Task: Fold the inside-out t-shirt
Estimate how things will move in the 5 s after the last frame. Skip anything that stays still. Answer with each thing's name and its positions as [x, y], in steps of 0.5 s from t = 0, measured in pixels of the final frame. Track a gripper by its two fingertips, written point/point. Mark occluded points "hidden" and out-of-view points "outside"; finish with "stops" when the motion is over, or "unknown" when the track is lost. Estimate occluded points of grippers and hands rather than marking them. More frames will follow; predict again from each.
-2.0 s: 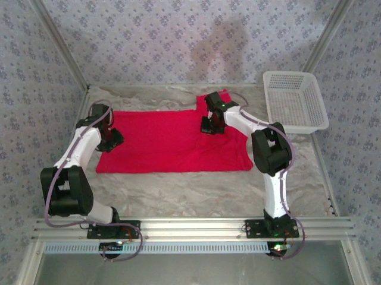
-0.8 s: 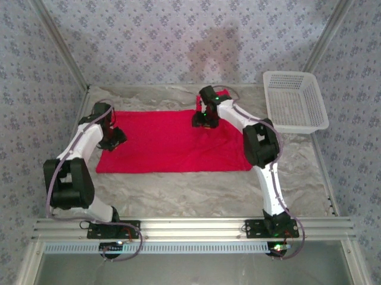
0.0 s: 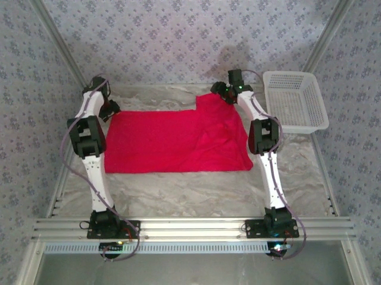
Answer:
red t-shirt: [180, 139] [180, 139] [180, 139] [180, 138] [181, 140] [180, 150] stops
robot's left gripper: [109, 119]/[116, 114] [113, 118]/[114, 117] [115, 117]/[115, 117] [116, 115]/[116, 115] [111, 119]/[111, 119] [108, 143]/[108, 143] [102, 157]/[109, 152] [117, 143]/[123, 138] [115, 150]/[121, 145] [116, 151]/[122, 145] [117, 153]/[123, 147]
robot's right gripper: [214, 90]/[223, 97] [220, 87]/[230, 94] [221, 92]/[225, 94] [228, 90]/[228, 90] [235, 93]/[235, 93] [244, 131]/[245, 131] [244, 151]/[249, 154] [210, 132]/[222, 135] [214, 141]/[215, 141] [206, 167]/[219, 169] [215, 128]/[227, 132]

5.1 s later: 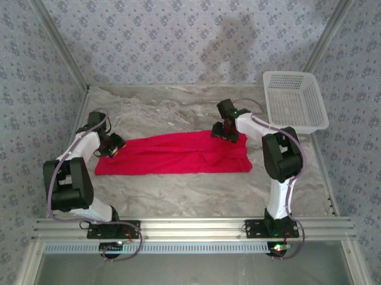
red t-shirt: [180, 153] [180, 153] [180, 153] [180, 153] [180, 153] [176, 152] [168, 148] [175, 153] stops
robot's left gripper: [117, 152]/[123, 146] [111, 150]/[116, 144] [109, 152]/[113, 144] [104, 155]/[109, 147] [109, 156]/[110, 153] [107, 141]/[107, 141] [117, 107]/[117, 107] [110, 140]/[110, 140] [101, 147]/[101, 147] [94, 152]/[99, 148] [119, 141]/[130, 133]
robot's right gripper: [215, 136]/[228, 139] [218, 165]/[233, 169] [208, 137]/[222, 140] [204, 139]/[217, 143] [205, 138]/[218, 142] [205, 141]/[218, 145] [203, 145]/[216, 149] [203, 147]/[215, 151] [202, 148]/[214, 152] [187, 137]/[198, 141] [227, 139]/[244, 144]

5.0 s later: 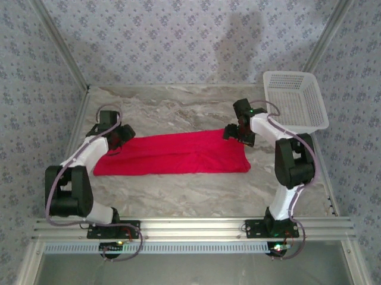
red t-shirt: [176, 154] [182, 156] [187, 158] [173, 158] [156, 160] [149, 160] [151, 159] [173, 154] stops
robot's left gripper: [119, 141]/[130, 133] [112, 154]/[119, 144] [122, 157]/[129, 147] [101, 143]/[108, 131] [95, 151]/[99, 139] [97, 152]/[102, 140] [125, 152]/[131, 142] [144, 142]/[151, 135] [157, 142]/[167, 140] [147, 158]/[147, 158] [127, 159]/[137, 154]
robot's right gripper: [227, 139]/[244, 144] [232, 149]/[242, 151] [246, 151]/[247, 151] [215, 136]/[215, 136] [149, 138]/[150, 138] [138, 154]/[149, 152] [177, 157]/[177, 157] [219, 151]/[220, 151] [210, 144]/[211, 145] [196, 153]/[198, 153] [195, 153]/[197, 154]

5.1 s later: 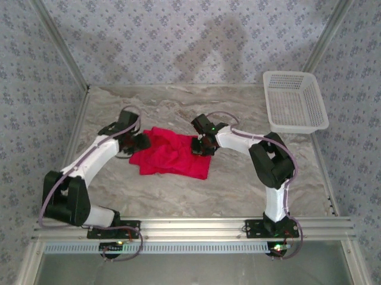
red t-shirt: [172, 154] [171, 154] [170, 154] [170, 154] [169, 154] [167, 154] [171, 157] [176, 161] stops
robot's left gripper: [137, 149]/[147, 145] [160, 151]/[162, 151] [131, 161]/[132, 160] [130, 145]/[139, 140] [151, 137]/[152, 137] [140, 123]/[144, 120] [138, 141]/[146, 137] [150, 134]/[159, 130] [135, 128]/[146, 121] [141, 147]/[150, 141] [156, 140]/[164, 135]
robot's right gripper: [194, 153]/[197, 153] [197, 152]/[199, 153] [198, 153]/[199, 153] [191, 145]/[194, 145] [189, 149]/[191, 149] [190, 165]/[193, 165] [192, 144]/[196, 145] [198, 179]/[202, 179] [188, 131]/[201, 131] [185, 134]/[186, 134] [188, 136]/[188, 136]

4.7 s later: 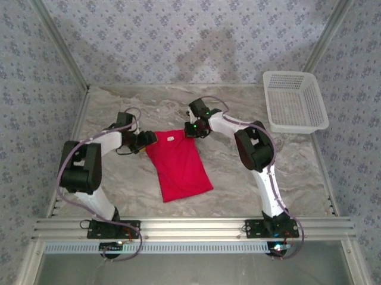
red t-shirt: [179, 166] [178, 159] [176, 140] [178, 120] [183, 132] [185, 133] [189, 131] [191, 131] [194, 126] [199, 116] [202, 110]
robot's left gripper: [146, 147]/[156, 141] [161, 138]/[162, 138] [164, 110]/[164, 110] [161, 80]/[161, 80] [166, 139]/[166, 139] [171, 116]/[172, 115] [163, 115]/[173, 111] [144, 123]/[158, 118] [133, 139]/[150, 131] [118, 133]/[138, 128] [105, 146]/[127, 144]
robot's right gripper: [187, 136]/[187, 136] [188, 135]/[189, 135] [188, 116]/[189, 116] [195, 84]/[195, 84] [200, 143]/[201, 143] [203, 123]/[203, 123] [205, 127]/[214, 129] [181, 122]/[190, 126] [188, 113]/[194, 117] [192, 105]/[204, 111] [240, 127]/[263, 127]

